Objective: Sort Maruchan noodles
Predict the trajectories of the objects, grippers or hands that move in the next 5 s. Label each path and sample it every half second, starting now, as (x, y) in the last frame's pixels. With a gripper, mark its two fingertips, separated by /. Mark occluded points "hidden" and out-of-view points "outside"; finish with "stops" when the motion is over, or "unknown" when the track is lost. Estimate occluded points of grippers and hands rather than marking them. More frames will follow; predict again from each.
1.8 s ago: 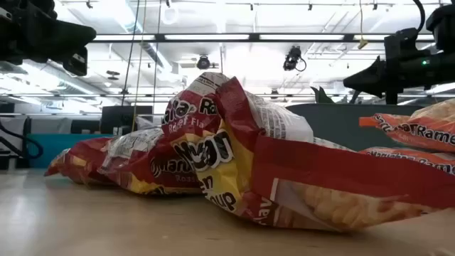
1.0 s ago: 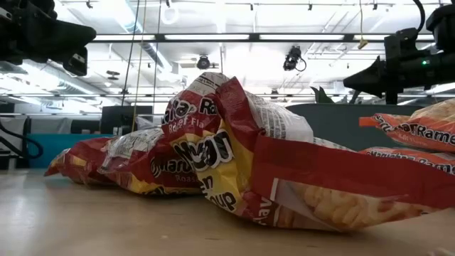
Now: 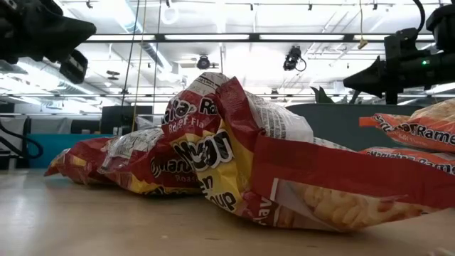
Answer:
dark red ramen packet: (173, 161) (173, 161) (173, 161) (173, 161) (173, 161) (173, 161) (173, 161) (173, 161) (178, 161) (186, 154) (193, 136)
dark red ramen packet: (293, 160) (293, 160) (293, 160) (293, 160) (293, 160) (293, 160) (293, 160) (293, 160) (296, 162) stops
robot's left gripper: (94, 30)/(92, 28) (95, 22)/(93, 20) (94, 6)/(92, 3) stops
robot's right gripper: (343, 83)/(343, 86) (345, 51)/(345, 54) (343, 15)/(341, 20) (310, 39)/(308, 43) (278, 39)/(276, 42) (251, 63)/(247, 66) (268, 66)/(252, 73) (210, 82)/(196, 85) (198, 145)/(189, 141) (202, 149)/(201, 149) (206, 112)/(206, 111)

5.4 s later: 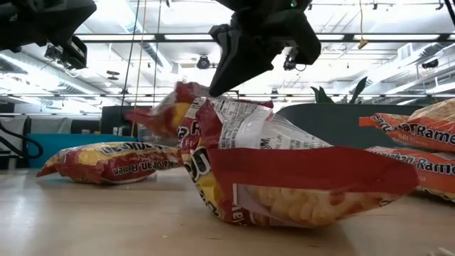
dark red ramen packet: (196, 112) (202, 78) (207, 92) (210, 107) hidden hidden hidden hidden hidden (218, 154) (218, 154)
dark red ramen packet: (286, 165) (286, 165) (286, 165) (286, 165) (286, 165) (286, 165) (286, 165) (282, 167) (254, 147) (210, 107) (214, 80)
robot's right gripper: (213, 94)/(212, 93) (211, 61)/(211, 61) (210, 66)/(210, 66) (213, 89)/(213, 90) (212, 89)/(212, 89) (189, 80)/(187, 81) (251, 65)/(221, 75) (255, 109)/(220, 110) (229, 131)/(228, 131) (202, 80)/(202, 80) (211, 64)/(211, 64)

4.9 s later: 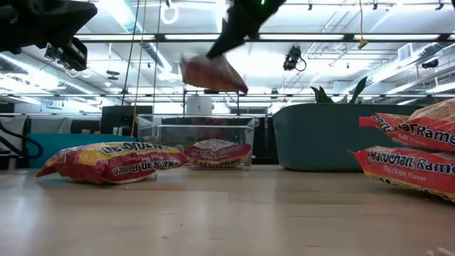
dark red ramen packet: (213, 74) (220, 112) (226, 129) stops
robot's right gripper: (209, 57)/(209, 57) (218, 95)/(218, 96) (222, 96)/(223, 97) (208, 66)/(207, 68) (196, 25)/(193, 29) (189, 7)/(184, 12) (217, 9)/(203, 18) (218, 46)/(202, 54) (192, 50)/(183, 54) (165, 10)/(159, 20) (111, 65)/(107, 67)

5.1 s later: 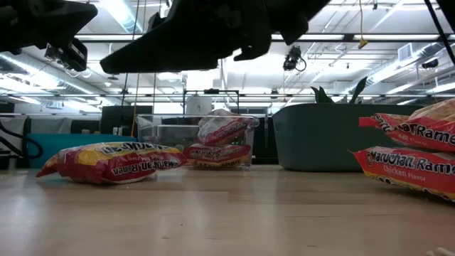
red and yellow ramen packet: (112, 162) (112, 162) (112, 162) (120, 162) (132, 154) (144, 143) (156, 132) (175, 70) (204, 74) (209, 97) (210, 115)
robot's right gripper: (108, 61)/(103, 64) (131, 103)/(128, 99) (165, 147)/(162, 141) (178, 159)/(177, 158) (181, 152)/(181, 152) (175, 118)/(175, 118) (175, 89)/(175, 89) (187, 35)/(187, 35) (209, 42)/(209, 42) (215, 64)/(215, 64) (220, 87)/(220, 87)

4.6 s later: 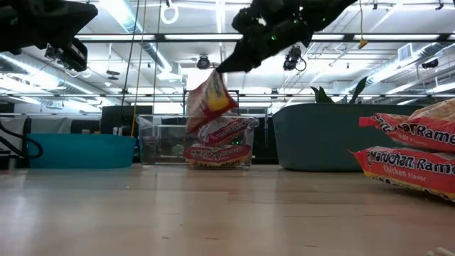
red and yellow ramen packet: (210, 101) (210, 119) (210, 118) (210, 118) (205, 123) (200, 127) (196, 129) (185, 133) (175, 137) stops
robot's left gripper: (95, 12)/(93, 9) (95, 12)/(93, 9) outside outside outside outside outside (93, 1)/outside (86, 0)/outside (62, 5)/(59, 2) outside
robot's right gripper: (215, 70)/(215, 71) (222, 87)/(222, 89) (227, 63)/(226, 68) (219, 50)/(221, 54) (209, 111)/(213, 111) (200, 79)/(203, 81) (213, 107)/(216, 108) (199, 92)/(201, 95) (205, 31)/(202, 42) outside outside

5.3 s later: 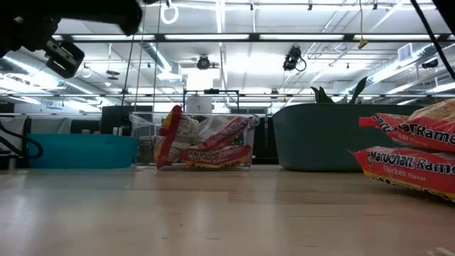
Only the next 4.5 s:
red ramen packet: hidden hidden hidden hidden (3, 147) (51, 124) (131, 85) (163, 88) (162, 119) (162, 131)
robot's left gripper: (52, 2)/outside (53, 2)/outside (53, 0)/outside (53, 0)/outside outside outside outside outside outside outside
robot's right gripper: outside outside outside outside (8, 177)/(14, 170) (97, 82)/(97, 80) (172, 15)/(173, 16) (179, 93)/(180, 93) (190, 92)/(191, 94) (169, 70)/(171, 74)

